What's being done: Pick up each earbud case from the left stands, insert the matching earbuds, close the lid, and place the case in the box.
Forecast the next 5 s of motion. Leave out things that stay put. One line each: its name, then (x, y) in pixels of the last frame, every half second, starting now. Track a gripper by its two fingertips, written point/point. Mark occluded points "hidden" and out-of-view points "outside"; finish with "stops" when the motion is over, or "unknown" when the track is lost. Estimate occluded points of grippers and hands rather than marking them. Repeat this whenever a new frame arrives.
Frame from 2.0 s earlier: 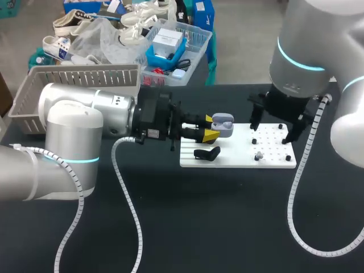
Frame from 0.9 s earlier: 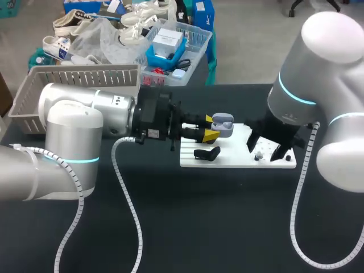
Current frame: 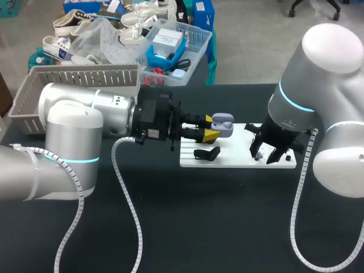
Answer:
lavender earbud: (259, 155) (259, 155) (260, 156) (262, 150) (269, 139) (258, 122) (244, 109) (234, 110) (227, 110) (225, 112) (223, 115)
robot's right gripper: (256, 156)/(268, 161) (256, 156)/(266, 160) (258, 156)/(265, 159) (259, 153)/(264, 155) (268, 140)/(273, 142) (258, 117)/(264, 119) (242, 110)/(248, 110) (228, 109)/(234, 109) (225, 110)/(231, 110) (225, 113)/(230, 113) (221, 116)/(227, 115)

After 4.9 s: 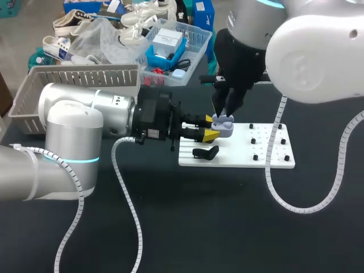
lavender earbud: (223, 114) (222, 118) (221, 119) (220, 120) (220, 121) (219, 123) (218, 124) (218, 124) (218, 124) (218, 124) hidden
robot's right gripper: (221, 114)/(227, 114) (220, 119)/(226, 118) (218, 120)/(224, 120) (218, 121)/(224, 121) (217, 121)/(223, 121) (218, 122)/(224, 122) (210, 120)/(225, 119) (224, 106)/(243, 109) (222, 105)/(260, 116) (226, 107)/(262, 118) (226, 114)/(263, 124)

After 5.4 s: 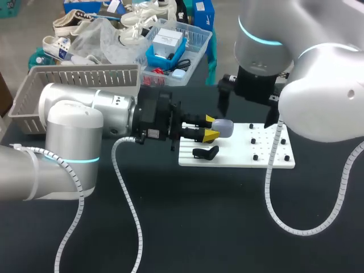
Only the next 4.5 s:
lavender earbud case: (222, 129) (200, 118) (178, 107) (142, 100) (122, 96) (106, 93) (99, 91) hidden hidden hidden
robot's left gripper: (219, 126)/(219, 134) (206, 117)/(206, 125) (177, 104)/(177, 112) (133, 98)/(136, 106) (117, 94)/(120, 101) (98, 91)/(102, 97) (92, 91)/(97, 96) (92, 90)/(101, 99) (100, 74)/(116, 95) (136, 70)/(146, 97)
robot's right gripper: (229, 115)/(266, 125) (242, 115)/(278, 131) (247, 117)/(283, 133) stops

